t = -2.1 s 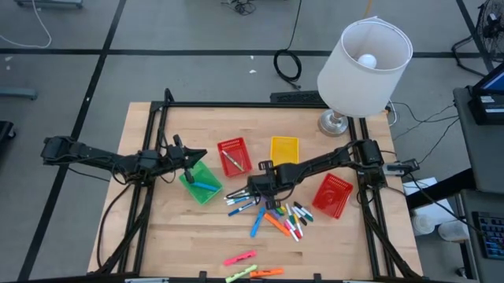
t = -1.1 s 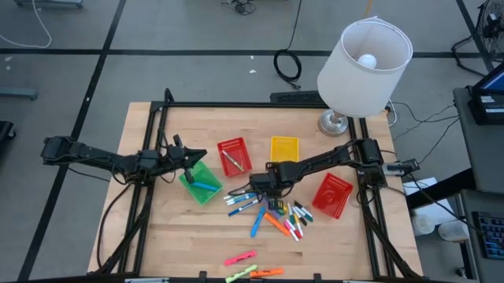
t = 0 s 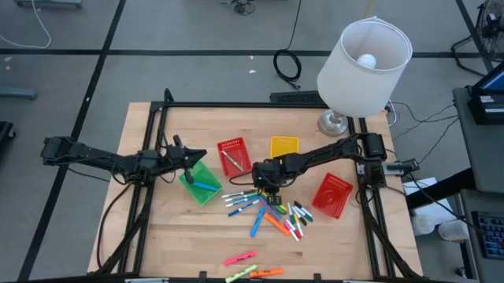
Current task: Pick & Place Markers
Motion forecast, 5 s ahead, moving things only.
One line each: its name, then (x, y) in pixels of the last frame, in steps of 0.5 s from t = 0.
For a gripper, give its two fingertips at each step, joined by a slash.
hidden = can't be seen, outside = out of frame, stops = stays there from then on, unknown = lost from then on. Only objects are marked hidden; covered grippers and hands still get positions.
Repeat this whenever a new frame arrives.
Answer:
robot's right gripper: (272, 185)/(272, 184) (264, 182)/(264, 181) (276, 175)/(275, 174) (282, 157)/(282, 157) (281, 159)/(280, 159) (280, 159)/(279, 158) (281, 155)/(279, 153) (280, 154)/(279, 152) (311, 161)/(311, 161) (322, 166)/(322, 166) (315, 168)/(315, 168)

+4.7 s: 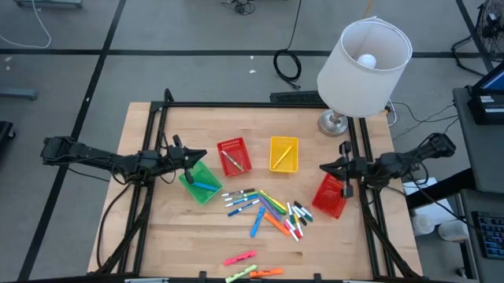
robot's right gripper: (322, 165)/(322, 165) (314, 169)/(314, 169) (302, 182)/(302, 182) (302, 204)/(302, 204) (297, 210)/(299, 203) (299, 205)/(301, 200) (299, 207)/(301, 202) (298, 201)/(299, 196) (297, 199)/(299, 194) (296, 201)/(298, 196) (302, 199)/(304, 194)

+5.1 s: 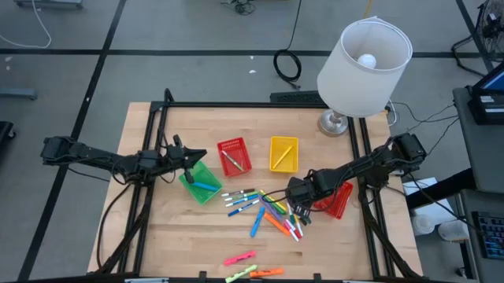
robot's right gripper: (301, 199)/(303, 194) (299, 202)/(301, 197) (296, 194)/(298, 189) (296, 189)/(298, 184) (296, 189)/(297, 184) (295, 196)/(296, 190) (295, 199)/(296, 193) (299, 199)/(300, 195) (298, 194)/(298, 193) (299, 190)/(299, 189) (321, 196)/(320, 195)

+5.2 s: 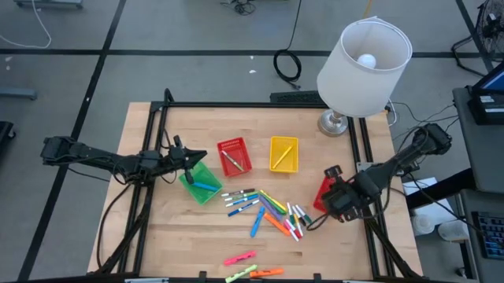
robot's left gripper: (207, 151)/(207, 153) (207, 151)/(207, 153) (207, 151)/(207, 153) (207, 151)/(207, 153) (206, 150)/(207, 152) (206, 150)/(207, 152) (206, 150)/(207, 152) (205, 148)/(206, 150) (227, 183)/(227, 185) (244, 225)/(245, 227) (232, 252)/(235, 264)
robot's right gripper: (334, 194)/(333, 193) (336, 195)/(334, 193) (333, 194)/(331, 189) (318, 196)/(317, 195) (323, 189)/(323, 189) (326, 182)/(326, 182) (322, 180)/(322, 180) (322, 180)/(322, 180) (326, 178)/(326, 178) (332, 174)/(332, 173) (329, 176)/(329, 176)

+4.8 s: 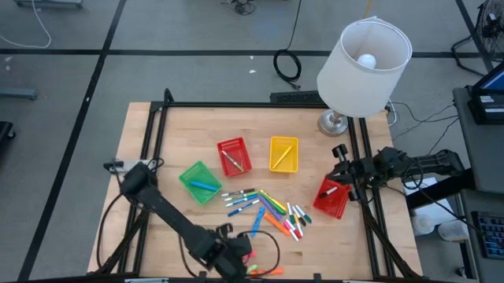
robot's left gripper: (241, 251)/(242, 258) (232, 247)/(233, 262) (233, 246)/(235, 261) (234, 249)/(234, 252) (227, 243)/(228, 246) (221, 202)/(220, 205) (203, 177)/(202, 180) (191, 185)/(189, 187) (192, 184)/(191, 186) (194, 180)/(190, 187) (201, 178)/(199, 183)

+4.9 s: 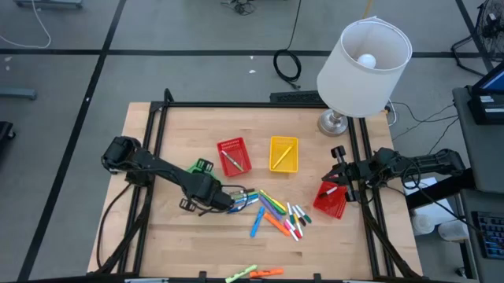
blue and white marker: (243, 208) (243, 208) hidden hidden hidden hidden hidden (246, 204) (240, 173) hidden hidden
robot's left gripper: (195, 177)/(192, 183) (248, 192)/(248, 193) (243, 208)/(244, 211) (240, 207)/(241, 217) (241, 206)/(242, 213) (241, 207)/(242, 214) (240, 213)/(240, 214) (240, 208)/(240, 209) (235, 168)/(235, 169) (226, 147)/(225, 148) (231, 154)/(231, 154)

